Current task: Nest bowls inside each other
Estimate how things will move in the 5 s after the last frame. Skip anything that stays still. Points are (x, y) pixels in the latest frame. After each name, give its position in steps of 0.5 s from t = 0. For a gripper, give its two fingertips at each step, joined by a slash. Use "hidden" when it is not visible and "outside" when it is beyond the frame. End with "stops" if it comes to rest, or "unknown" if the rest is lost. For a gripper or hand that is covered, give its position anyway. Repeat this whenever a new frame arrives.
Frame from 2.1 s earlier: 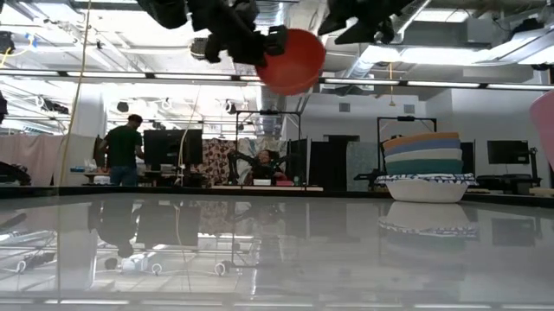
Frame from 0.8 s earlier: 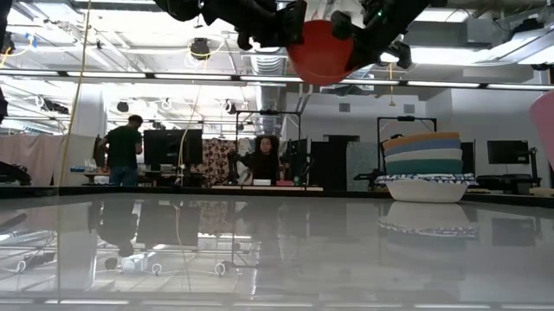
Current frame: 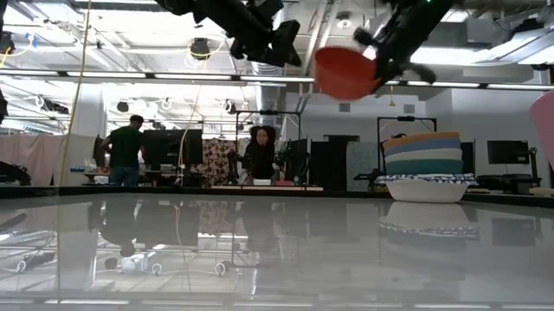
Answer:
red bowl: (347, 73) (421, 82) (417, 111) (415, 127) (414, 139) stops
pink bowl: (552, 134) (552, 134) (552, 134) (552, 134) (552, 134) (552, 134) (552, 134) (552, 134) (552, 134) (552, 134) (531, 166)
robot's left gripper: (283, 64)/(298, 64) (280, 67)/(296, 64) (283, 65)/(298, 59) (278, 61)/(292, 55) (279, 61)/(293, 54) (308, 44)/(311, 28) (362, 59)/(368, 32) (439, 77)/(470, 35) (463, 54)/outside (470, 104)/(548, 61) (488, 179)/outside
robot's right gripper: (370, 91)/(370, 91) (449, 89)/(449, 89) (452, 115)/(452, 115) (459, 139)/(460, 139) (437, 136)/(455, 139) (431, 101)/(454, 110) (435, 78)/(456, 90) stops

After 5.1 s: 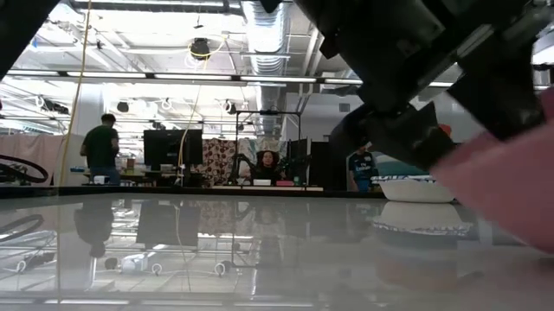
pink bowl: (526, 175) (452, 95) (383, 32) (341, 37) (336, 43) (335, 53) (343, 66) (392, 72) (402, 98) (411, 125) (415, 131)
robot's left gripper: (485, 184)/outside (456, 158)/(456, 157) (328, 28)/(328, 28) (313, 27)/(313, 27) (315, 36)/(315, 36) (317, 46)/(318, 46) (311, 57)/(324, 59) (289, 40)/(304, 41) (290, 50)/(304, 48) stops
robot's right gripper: (436, 75)/(455, 88) (433, 72)/(452, 85) (416, 25)/(428, 44) (373, 18)/(384, 29) (352, 47)/(367, 53) (358, 59)/(359, 59) (367, 80)/(367, 80) (411, 82)/(412, 82) (429, 115)/(430, 115) (442, 133)/(442, 133) (436, 133)/(450, 136)

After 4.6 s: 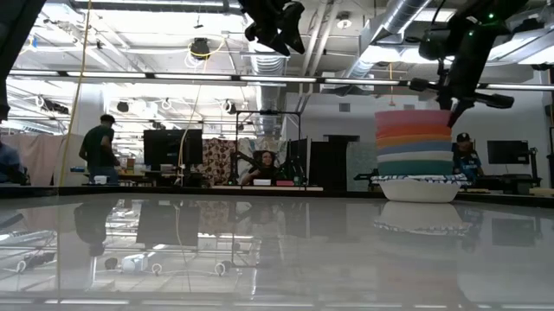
robot's left gripper: (289, 54)/(302, 53) (292, 54)/(304, 52) (291, 52)/(302, 49) (287, 52)/(298, 50) (284, 56)/(294, 53) (284, 55)/(295, 53) (283, 56)/(294, 54) (282, 57)/(293, 55) stops
robot's right gripper: (442, 135)/(443, 135) (436, 132)/(452, 136) (435, 116)/(458, 124) (442, 112)/(466, 119) (444, 100)/(463, 107) (442, 115)/(459, 119) (439, 108)/(456, 113) (437, 85)/(451, 91) (441, 97)/(443, 98) (441, 112)/(442, 112) (420, 103)/(421, 103)

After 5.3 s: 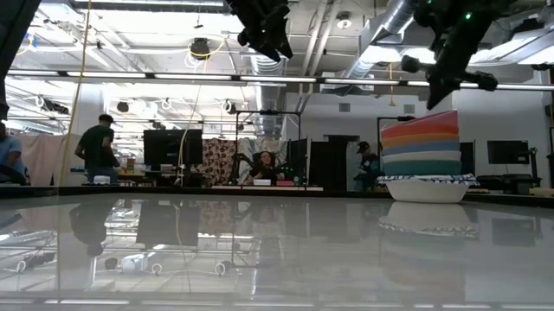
robot's left gripper: (280, 60)/(290, 57) (279, 62)/(289, 59) (281, 60)/(291, 57) (281, 61)/(290, 58) (281, 62)/(290, 59) (281, 61)/(289, 59) (284, 40)/(290, 29) outside outside outside (197, 3)/outside
robot's right gripper: (428, 108)/(429, 108) (417, 123)/(418, 123) (435, 103)/(435, 103) (429, 122)/(429, 122) (440, 106)/(441, 106) (443, 122)/(443, 122) (415, 67)/(416, 67) outside outside outside outside

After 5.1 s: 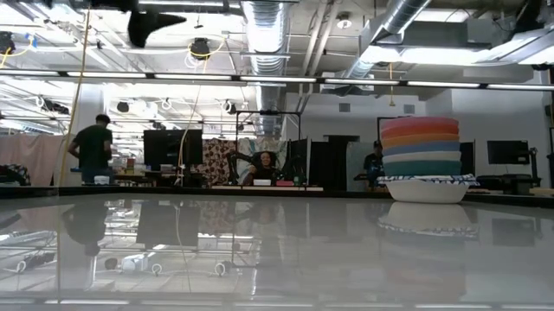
robot's left gripper: (188, 16)/outside (154, 39)/(147, 7) (152, 65)/(142, 33) (155, 67)/(146, 38) (153, 95)/(151, 70) (151, 95)/(150, 72) (151, 102)/(148, 78) (149, 96)/(138, 78) (150, 97)/(139, 77) (150, 100)/(139, 81) (153, 99)/(146, 79)
robot's right gripper: outside (444, 31)/(443, 33) (432, 58)/(431, 61) (431, 59)/(430, 62) (429, 78)/(428, 80) (428, 90)/(427, 92) stops

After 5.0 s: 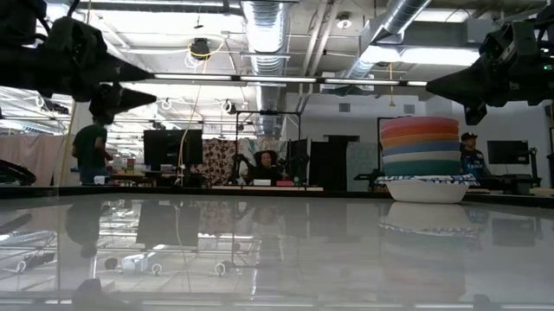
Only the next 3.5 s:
robot's left gripper: (153, 99)/(146, 79) (149, 112)/(138, 93) (149, 93)/(137, 71) (148, 98)/(136, 77) stops

